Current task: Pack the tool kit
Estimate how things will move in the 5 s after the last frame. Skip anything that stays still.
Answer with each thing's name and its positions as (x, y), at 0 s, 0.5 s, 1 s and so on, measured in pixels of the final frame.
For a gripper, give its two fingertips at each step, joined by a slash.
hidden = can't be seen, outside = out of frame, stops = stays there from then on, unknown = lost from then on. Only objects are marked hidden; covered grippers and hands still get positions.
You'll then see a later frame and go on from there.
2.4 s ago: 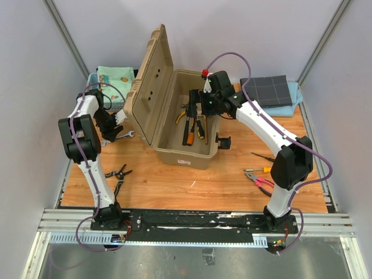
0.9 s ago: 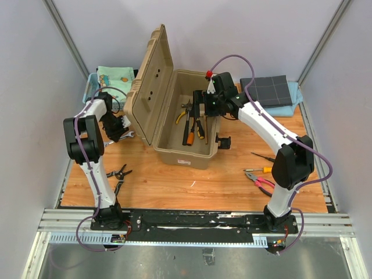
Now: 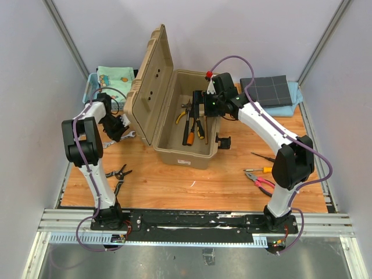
silver wrench: (119, 139) (112, 126) (106, 112) (101, 86) (99, 56) (114, 40) (143, 47) (168, 63) (185, 68) (192, 64) (193, 64)
robot's left gripper: (119, 139)/(120, 140) (123, 138)/(123, 139) (107, 118)/(108, 120) (100, 88)/(102, 89) (95, 54)/(97, 55) (109, 37)/(111, 38) (144, 49)/(145, 51) (173, 70)/(173, 72) (190, 77)/(191, 79) (192, 66)/(193, 68) (192, 67)/(193, 68)
robot's right gripper: (190, 115)/(208, 114) (190, 115)/(208, 114) (190, 116)/(207, 115) (190, 116)/(207, 115) (189, 116)/(206, 115) (189, 116)/(206, 114) (189, 111)/(207, 110) (197, 92)/(217, 91) (203, 85)/(223, 86) (209, 79)/(229, 82) (204, 69)/(219, 70)

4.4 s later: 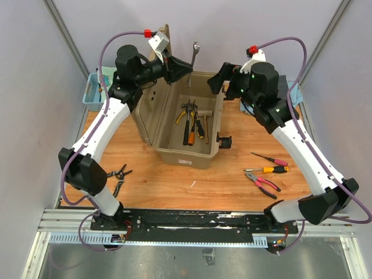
silver wrench: (192, 64) (193, 64) (194, 64) (195, 65) (197, 79) (199, 93) (199, 108) (190, 123) (190, 134) stops
robot's left gripper: (191, 66)/(192, 68) (192, 66)/(193, 68) (193, 67)/(194, 68) (193, 67)/(194, 68) (194, 68)/(194, 68) (185, 41)/(194, 53) (111, 22)/(130, 29) (94, 53)/(109, 51) (96, 71)/(110, 67) (90, 103)/(107, 105) (92, 156)/(102, 163)
robot's right gripper: (209, 80)/(229, 82) (204, 71)/(220, 72) (196, 67)/(207, 67) (193, 62)/(202, 62) (193, 60)/(193, 60) (201, 61)/(202, 61) (194, 107)/(194, 107) (187, 120)/(187, 120) (184, 127)/(194, 127) (178, 111)/(196, 110) (179, 102)/(198, 99)

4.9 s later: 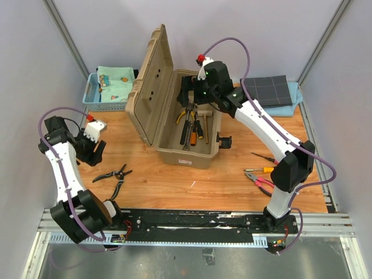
black pruning shears: (115, 178) (115, 178) (114, 178) (114, 177) (103, 127) (95, 87) (93, 53) (125, 43) (157, 48) (175, 56) (191, 57)
robot's left gripper: (90, 151)/(101, 159) (100, 170)/(108, 177) (98, 173)/(102, 178) (98, 177)/(98, 178) (83, 127)/(84, 128) (78, 96)/(80, 97) (65, 65)/(68, 66) (97, 50)/(99, 51) (137, 53)/(139, 54) (153, 58)/(154, 60) (153, 49)/(158, 55)
robot's right gripper: (178, 99)/(197, 96) (181, 107)/(200, 103) (181, 106)/(200, 102) (182, 108)/(201, 104) (184, 107)/(203, 103) (188, 104)/(207, 102) (184, 93)/(202, 90) (181, 74)/(195, 73) (179, 63)/(189, 64) (177, 65)/(182, 66) (186, 63)/(187, 63)

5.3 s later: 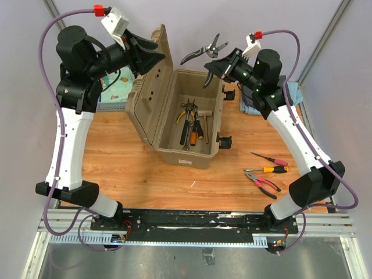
black pruning shears: (206, 58) (198, 90) (190, 107) (188, 121) (188, 124) stops
robot's left gripper: (158, 45)/(165, 53) (184, 100)/(188, 110) (158, 85)/(168, 95) (133, 73)/(146, 79) (103, 63)/(121, 67) (89, 90)/(104, 87) (102, 109)/(116, 108) (107, 108)/(120, 108) (108, 109)/(121, 109) stops
robot's right gripper: (206, 66)/(206, 66) (199, 97)/(199, 97) (191, 109)/(192, 110) (186, 122)/(198, 124) (196, 93)/(212, 92) (246, 118)/(266, 119) (264, 150)/(284, 151) (269, 158)/(285, 155) (267, 161)/(280, 159) (272, 162)/(278, 160) (273, 160)/(276, 159)

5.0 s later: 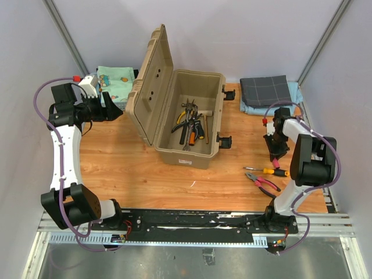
pink-handled screwdriver: (273, 154) (247, 116) (216, 100) (192, 110) (185, 122) (179, 127) (177, 130) stops
yellow and black screwdriver: (267, 171) (267, 171) (267, 171) (267, 171) (267, 171) (267, 171) (267, 171) (267, 171) (270, 169) (274, 160) (275, 109)
robot's right gripper: (273, 160)/(276, 159) (267, 108)/(270, 108) (214, 104)/(217, 104) (187, 121)/(190, 120) (181, 125)/(191, 123) (203, 97)/(222, 90) (270, 140)/(289, 130) (268, 171)/(281, 160) (270, 176)/(279, 167) (275, 169)/(279, 166) (281, 111)/(286, 109)

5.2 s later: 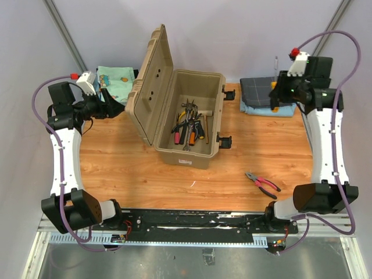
yellow and black screwdriver: (275, 86) (206, 99) (188, 115) (188, 126) (186, 131) stops
pink and black pliers: (263, 184) (263, 184) (263, 184) (263, 184) (263, 184) (263, 184) (263, 184) (263, 184) (267, 181) (266, 146) (264, 116)
robot's right gripper: (270, 95)/(275, 95) (202, 103)/(207, 103) (187, 127)/(191, 126) (186, 128)/(196, 127) (213, 91)/(235, 84) (257, 163)/(273, 149) (254, 183)/(266, 169) (255, 184)/(263, 175) (258, 179)/(264, 174) (262, 147)/(269, 144) (257, 104)/(266, 102)

